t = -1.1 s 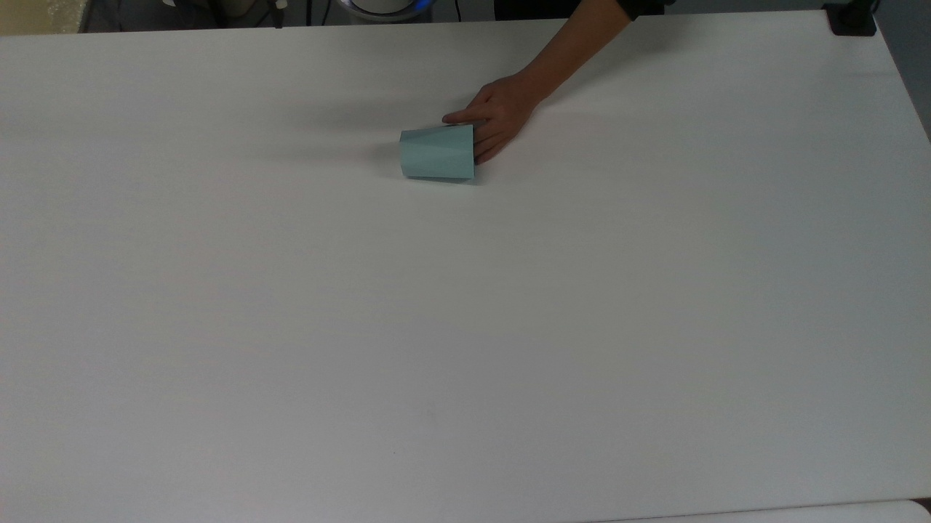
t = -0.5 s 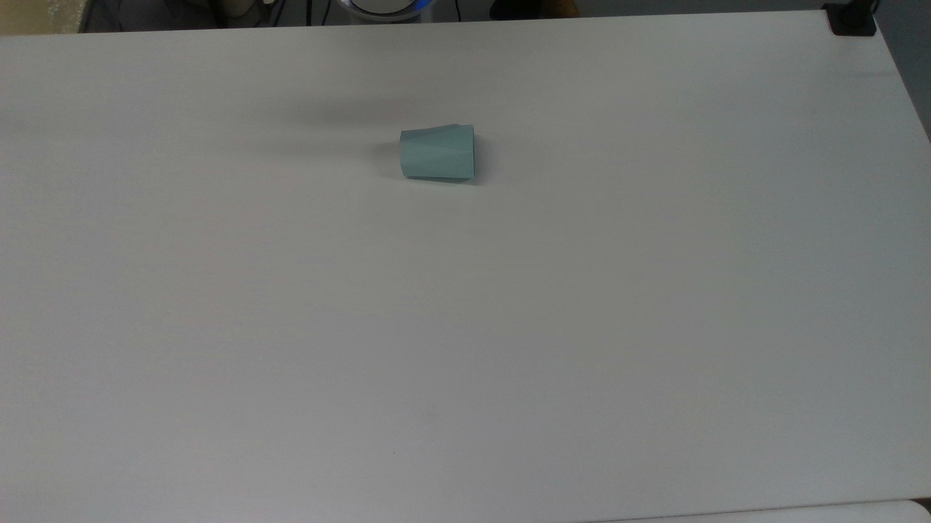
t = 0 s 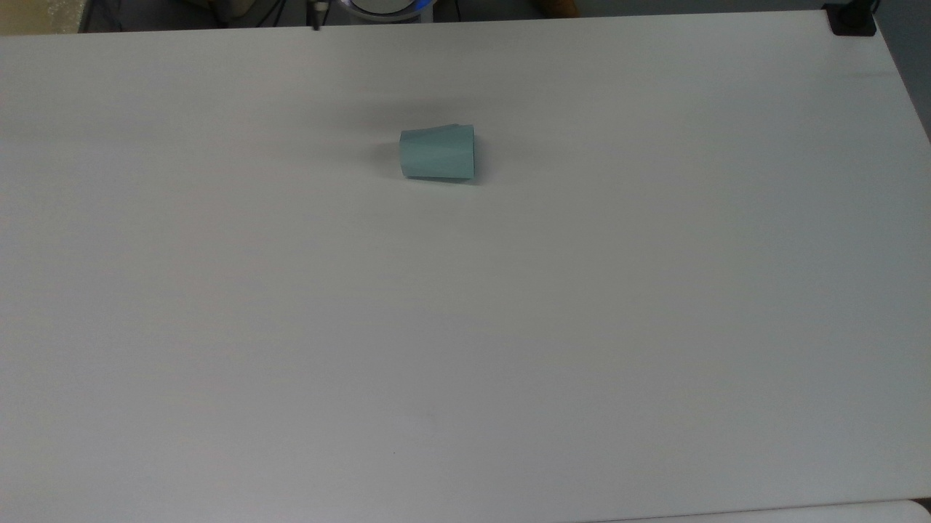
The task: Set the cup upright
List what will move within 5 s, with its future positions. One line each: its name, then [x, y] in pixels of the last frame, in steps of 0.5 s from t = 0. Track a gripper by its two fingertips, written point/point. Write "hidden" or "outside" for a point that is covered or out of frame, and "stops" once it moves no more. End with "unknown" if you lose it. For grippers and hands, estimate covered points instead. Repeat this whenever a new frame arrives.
teal hexagonal cup: [438, 153] [438, 153] [438, 153] [438, 153] [438, 153] [437, 153] [437, 154] [434, 165] [426, 158] [410, 153] [369, 155]
black robot gripper: [224, 16]/[316, 29] [386, 20]/[468, 52] [471, 69]/[526, 103] [485, 104]/[524, 138] [458, 121]/[494, 155] [441, 129]/[466, 155] [432, 135]/[441, 147] [424, 142]/[431, 150] [410, 137]/[418, 142] [384, 138]/[394, 140] [338, 148]/[348, 143]

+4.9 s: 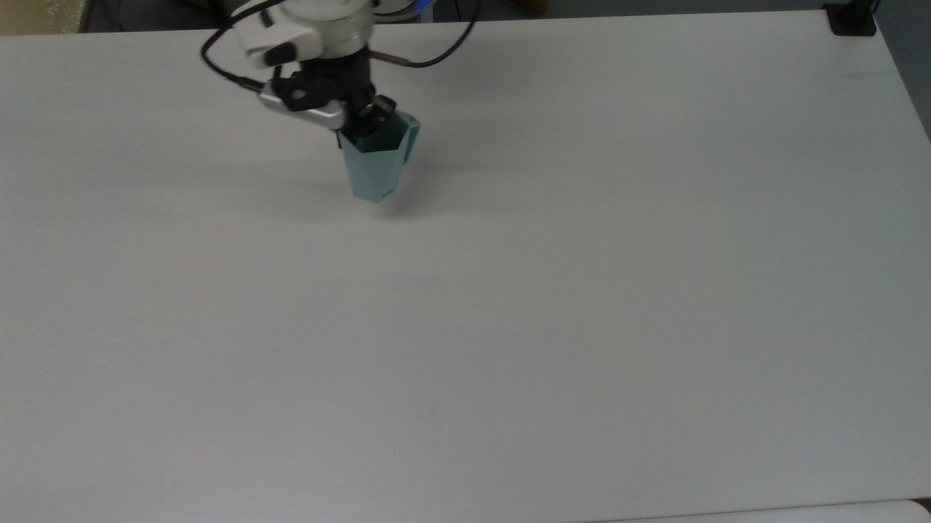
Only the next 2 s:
teal hexagonal cup: [377, 154] [339, 158] [345, 170] stops
black robot gripper: [345, 147]/[355, 142] [310, 155]/[318, 149] [317, 169]/[324, 163] [286, 144]/[332, 154] [251, 94]/[326, 106]

